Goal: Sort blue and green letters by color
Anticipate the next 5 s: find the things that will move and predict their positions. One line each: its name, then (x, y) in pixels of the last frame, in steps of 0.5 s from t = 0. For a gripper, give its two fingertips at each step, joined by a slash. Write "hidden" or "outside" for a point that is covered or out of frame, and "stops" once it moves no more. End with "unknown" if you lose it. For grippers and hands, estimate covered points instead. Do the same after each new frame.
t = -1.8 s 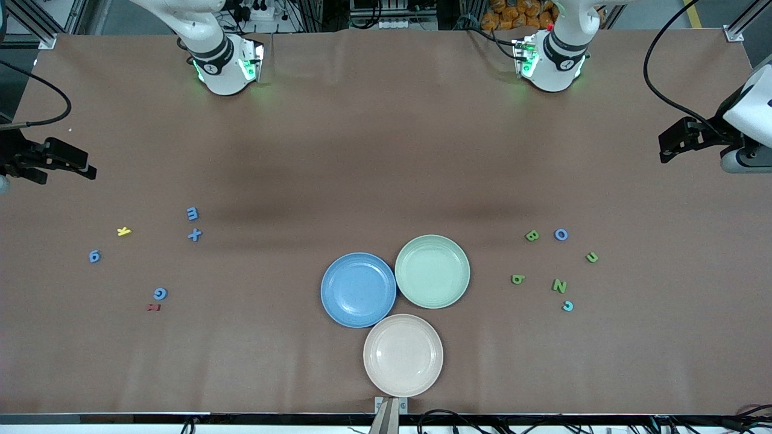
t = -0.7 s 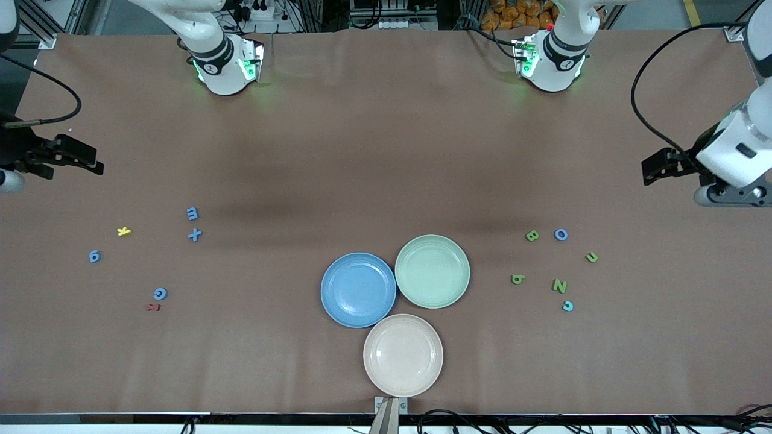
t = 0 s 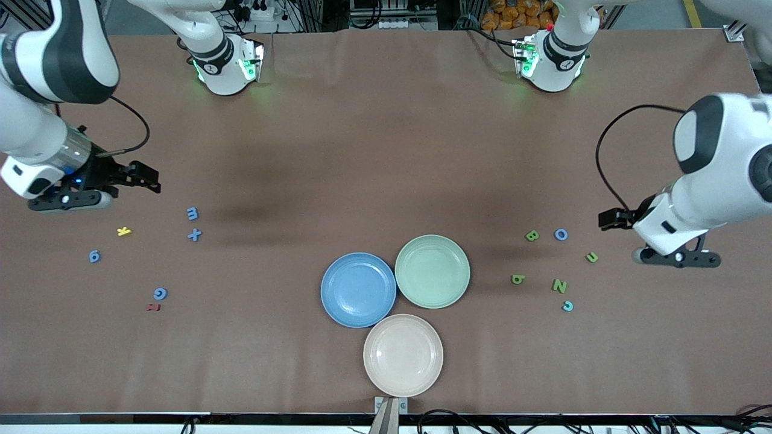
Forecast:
green letter U: (592, 257) hidden hidden hidden hidden (592, 257) (592, 257) (592, 257) (590, 262) (552, 261) (523, 259)
robot's left gripper: (605, 227)/(647, 229) (584, 261)/(621, 263) (581, 270)/(613, 267) (581, 267)/(612, 262) (580, 262)/(610, 256) (580, 259)/(607, 254) (588, 259)/(597, 257) (589, 260)/(597, 258) (587, 263)/(596, 262) (549, 262)/(558, 260) (492, 257)/(500, 253)
robot's right gripper: (119, 194)/(158, 189) (141, 183)/(177, 180) (158, 174)/(191, 172) (157, 175)/(188, 171) (160, 183)/(189, 174) (167, 202)/(196, 189) (175, 206)/(202, 193) (178, 212)/(206, 198) (180, 214)/(207, 201) (186, 213)/(204, 204) (189, 212)/(197, 209)

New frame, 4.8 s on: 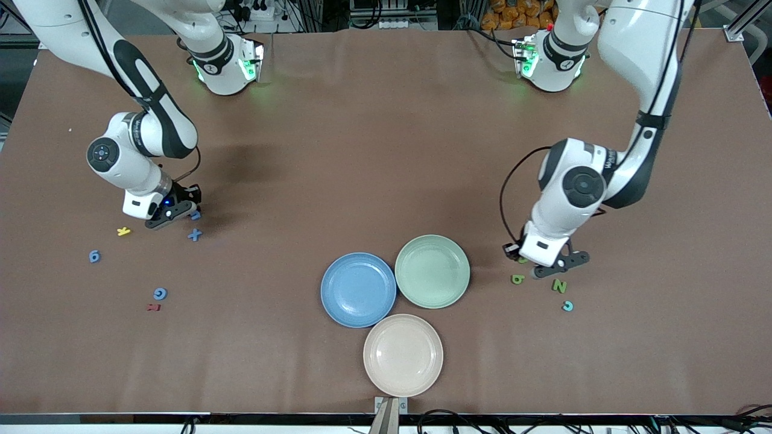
green letter U: (523, 259) hidden hidden (443, 270) stops
blue letter E: (195, 215) (188, 220) (185, 226) (217, 239) (264, 249) (310, 259) (328, 268) (338, 276) stops
robot's left gripper: (515, 258)/(523, 255) (466, 259)/(474, 255) (444, 264)/(451, 259) (439, 270)/(464, 256) (488, 263)/(519, 253) (516, 257)/(547, 248) (525, 251)/(554, 242) (521, 245)/(550, 237) (518, 241)/(545, 234) (525, 241)/(539, 237) (527, 240)/(538, 237)
robot's right gripper: (190, 212)/(197, 208) (186, 216)/(193, 212) (181, 223)/(189, 220) (213, 234)/(221, 232) (263, 243)/(272, 243) (306, 252)/(315, 253) (338, 267)/(346, 270) (331, 269)/(354, 276) (295, 268)/(326, 272) (263, 264)/(295, 266) (238, 261)/(269, 256)

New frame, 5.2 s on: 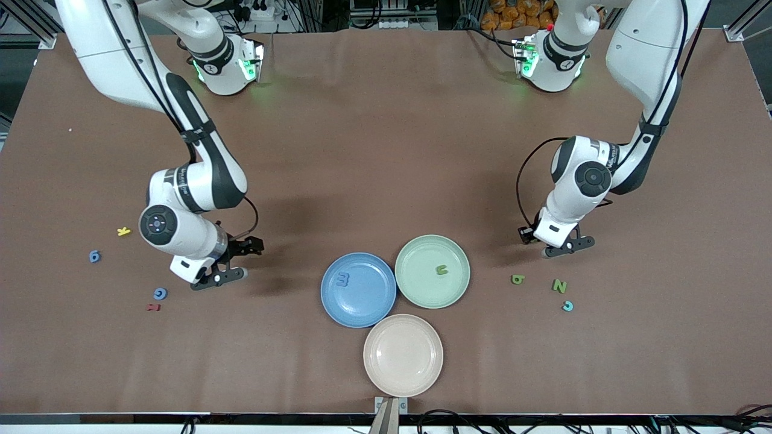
robot's left gripper: (527, 241)/(538, 238) (526, 250)/(538, 246) (494, 253)/(505, 248) (456, 263)/(467, 257) (437, 266)/(453, 257) (452, 270)/(482, 256) (493, 279)/(524, 268) (504, 278)/(534, 268) (508, 280)/(538, 271) (509, 280)/(535, 273) (516, 281)/(527, 277)
robot's right gripper: (228, 260)/(259, 252) (213, 262)/(242, 246) (193, 252)/(216, 229) (183, 252)/(204, 227) (187, 248)/(207, 223) (187, 246)/(207, 222) (186, 245)/(206, 222) (193, 241)/(201, 230) (193, 240)/(200, 231) (199, 246)/(207, 237) (223, 252)/(232, 244)

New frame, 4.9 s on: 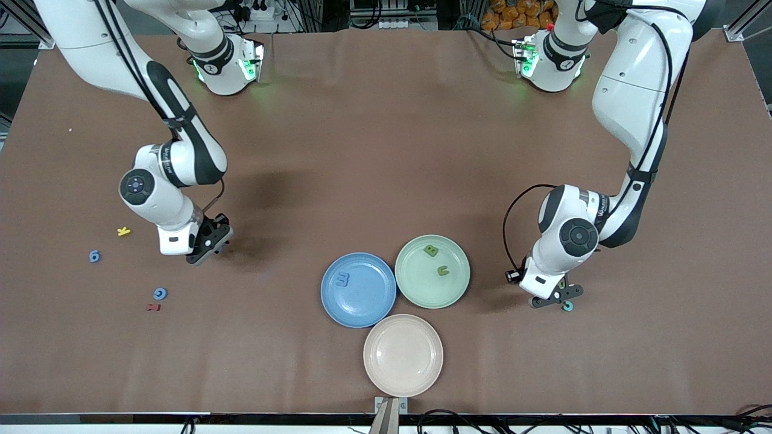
robot's left gripper: (515, 281)/(528, 277) (516, 281)/(527, 277) (512, 285)/(524, 281) (487, 275)/(500, 271) (444, 260)/(456, 255) (440, 265)/(469, 253) (487, 275)/(519, 265) (537, 279)/(572, 284) (545, 285)/(578, 297) (541, 283)/(572, 294) (542, 282)/(569, 293)
robot's right gripper: (217, 250)/(226, 242) (248, 258)/(258, 251) (276, 271)/(287, 264) (307, 276)/(318, 272) (331, 278)/(343, 279) (323, 274)/(353, 278) (292, 284)/(323, 281) (250, 283)/(281, 279) (203, 289)/(235, 288) (157, 289)/(189, 288) (163, 281)/(192, 286)

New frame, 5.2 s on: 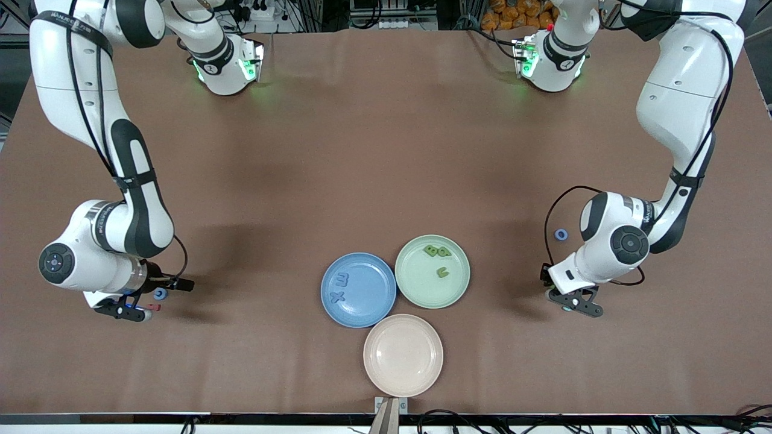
blue letter G: (160, 294) hidden hidden hidden hidden (160, 294) (160, 294) hidden hidden (305, 301) hidden
robot's left gripper: (546, 284)/(564, 290) (549, 284)/(560, 288) (532, 284)/(543, 285) (483, 267)/(494, 266) (445, 253)/(456, 251) (439, 256)/(469, 250) (483, 265)/(517, 261) (534, 273)/(568, 271) (597, 263)/(635, 262) (613, 229)/(654, 226) (651, 181)/(702, 180)
robot's right gripper: (161, 279)/(191, 286) (143, 276)/(171, 285) (142, 287)/(171, 292) (144, 291)/(173, 296) (147, 291)/(175, 295) (156, 292)/(168, 294) (163, 293)/(173, 294) (208, 295)/(219, 298) (257, 289)/(267, 294) (301, 297)/(307, 306) (357, 287)/(363, 303)

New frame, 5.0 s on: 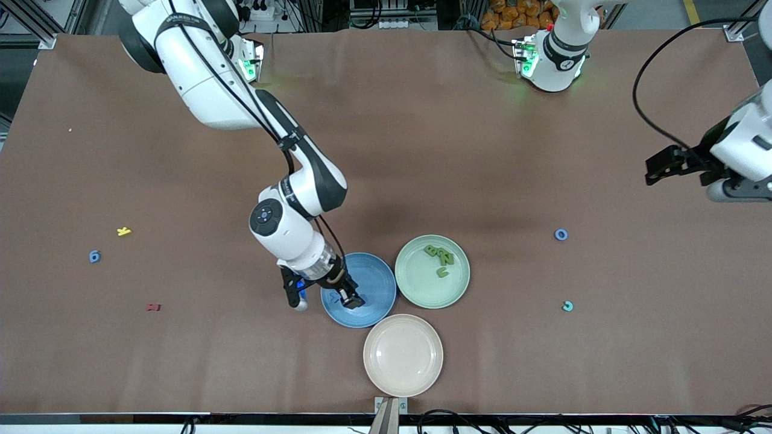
robot's left gripper: (649, 182)/(698, 182) (666, 165)/(719, 167) (668, 161)/(722, 163) (669, 161)/(723, 162) (651, 164)/(704, 166) (647, 171)/(698, 172) (647, 174)/(698, 175) stops
robot's right gripper: (355, 289)/(362, 303) (320, 285)/(338, 309) (246, 281)/(274, 296) (210, 263)/(241, 270) (141, 257)/(173, 255) (96, 256)/(130, 245) (86, 258)/(117, 243) (81, 263)/(111, 246) (82, 266)/(111, 250) (88, 263)/(99, 256) (104, 268)/(113, 263)

